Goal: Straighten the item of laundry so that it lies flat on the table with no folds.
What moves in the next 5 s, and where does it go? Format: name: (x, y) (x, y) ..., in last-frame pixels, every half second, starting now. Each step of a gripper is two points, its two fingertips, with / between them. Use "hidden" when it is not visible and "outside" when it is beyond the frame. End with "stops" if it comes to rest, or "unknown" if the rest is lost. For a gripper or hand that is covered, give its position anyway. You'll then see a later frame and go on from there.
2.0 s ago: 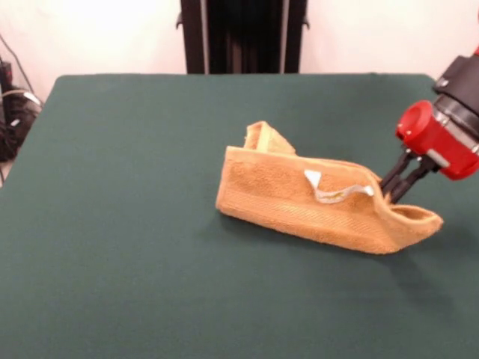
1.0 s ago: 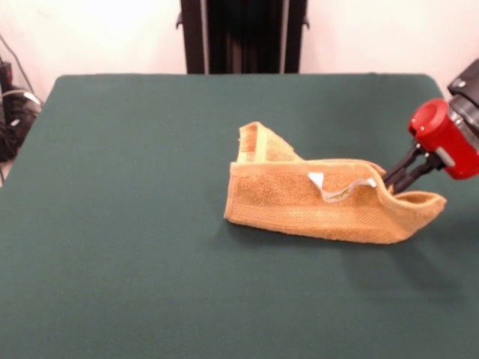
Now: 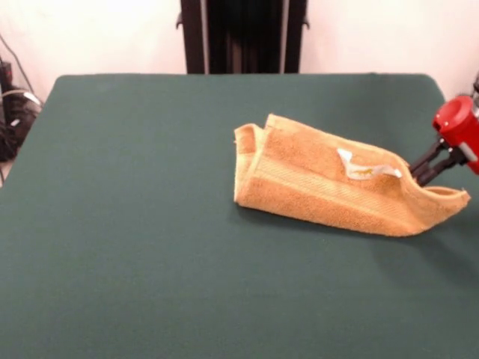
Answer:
orange towel: (339, 178) (346, 172) (353, 165) (356, 161) (358, 162) (356, 166) (357, 170) (357, 171) stops
gripper: (413, 185)/(413, 185) (424, 177)/(424, 177) (431, 171)/(431, 171) (436, 164)/(436, 164) (440, 167)/(440, 167) (437, 172)/(437, 172) (442, 180)/(431, 167) (443, 182)/(429, 165) (456, 175)/(439, 157) outside outside/(433, 80)

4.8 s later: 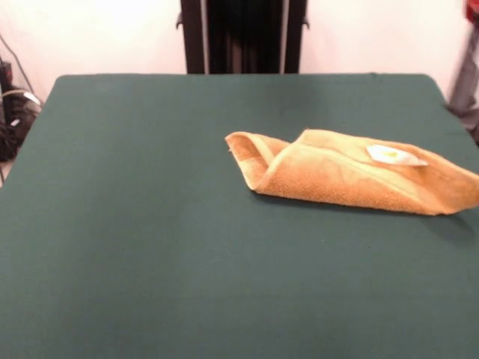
gripper: outside (413, 44)/(342, 30) (392, 42)/(327, 30) (357, 82)/(302, 75) (303, 70)/(260, 62) (271, 43)/(236, 36) (258, 59)/(228, 56) (282, 89)/(251, 92) (338, 90)/(304, 100) (346, 90)/(312, 102) (331, 97)/(298, 109)

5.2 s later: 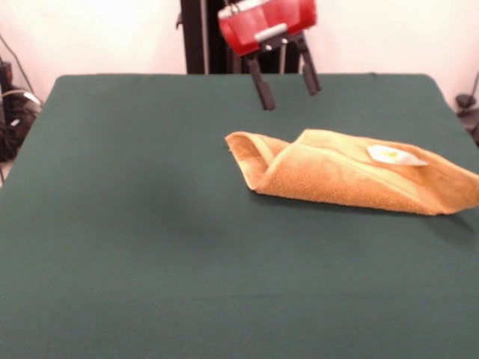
gripper: (312, 91)/(279, 103) (314, 88)/(280, 99) (319, 100)/(289, 109) (325, 102)/(297, 110) (335, 106)/(308, 114) (338, 110)/(312, 118) (336, 113)/(310, 121) (336, 115)/(309, 123) (333, 120)/(306, 128) (329, 128)/(302, 135) (324, 129)/(298, 135)

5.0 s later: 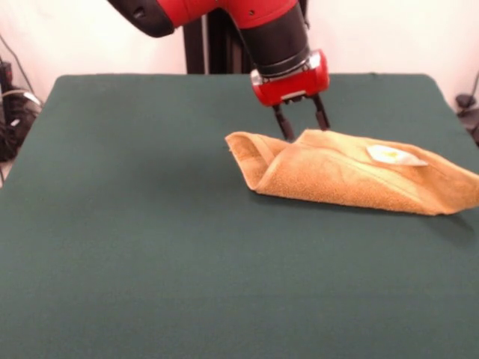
orange towel: (360, 172) (360, 172) (360, 172) (360, 172) (360, 172) (360, 173) (360, 174) (360, 176) (359, 184) (359, 189) (358, 191)
gripper: (324, 129)/(298, 136) (324, 126)/(299, 132) (327, 124)/(302, 130) (326, 124)/(302, 130) (324, 126)/(299, 132) (316, 138)/(292, 143) (316, 140)/(292, 145) (316, 144)/(292, 149) (314, 159)/(288, 167) (315, 161)/(288, 170) (311, 161)/(284, 170)

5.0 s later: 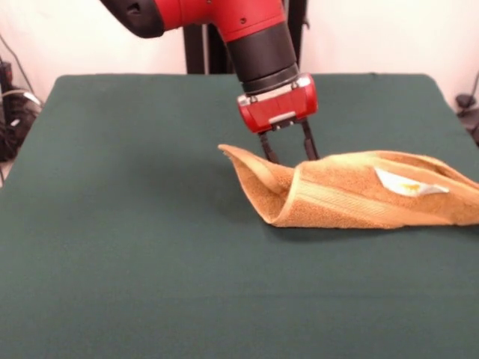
orange towel: (358, 191) (363, 202) (364, 215) (359, 218) stops
gripper: (312, 161)/(284, 170) (316, 171)/(287, 179) (325, 199)/(293, 205) (286, 212)/(250, 215) (246, 214)/(210, 216) (196, 202)/(160, 209) (230, 173)/(191, 187) (307, 169)/(268, 187) (340, 183)/(305, 198) (372, 197)/(335, 211) (393, 220)/(357, 234)

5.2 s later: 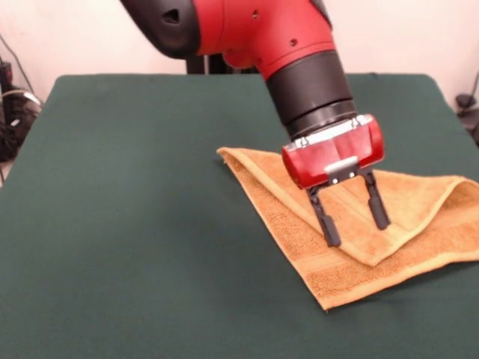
gripper: (383, 229)/(347, 242) (320, 250)/(285, 260) (323, 254)/(289, 263) (338, 246)/(301, 256) (385, 229)/(345, 241) (429, 229)/(392, 242) (425, 237)/(388, 250) (390, 250)/(353, 259) (351, 255)/(316, 261) (353, 255)/(319, 261) (364, 250)/(329, 256)

